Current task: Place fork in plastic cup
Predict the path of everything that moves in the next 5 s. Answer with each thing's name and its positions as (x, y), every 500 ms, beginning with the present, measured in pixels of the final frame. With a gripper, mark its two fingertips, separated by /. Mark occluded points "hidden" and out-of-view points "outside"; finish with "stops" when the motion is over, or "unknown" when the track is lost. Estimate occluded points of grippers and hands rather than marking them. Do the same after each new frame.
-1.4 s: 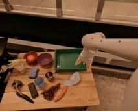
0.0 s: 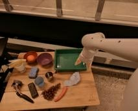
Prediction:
robot's right gripper: (78, 65)/(90, 71) (78, 65)/(90, 71) (78, 64)/(90, 70) (69, 63)/(81, 67) (56, 61)/(69, 64) (56, 62)/(69, 65) (54, 66)/(66, 69) (52, 69)/(64, 72) (52, 70)/(64, 73) (56, 71)/(60, 72) (57, 71)/(58, 71)

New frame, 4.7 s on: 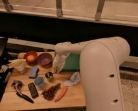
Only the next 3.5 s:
metal fork: (52, 75) (51, 72) (50, 69) (47, 72) (45, 75) (43, 78) stops
robot's right gripper: (57, 71)/(58, 72) (57, 69)/(58, 69) (54, 64)/(55, 65) (48, 66)/(49, 66) (45, 69)/(46, 69) (45, 75)/(46, 75) (43, 76)/(50, 76) (40, 74)/(54, 76)

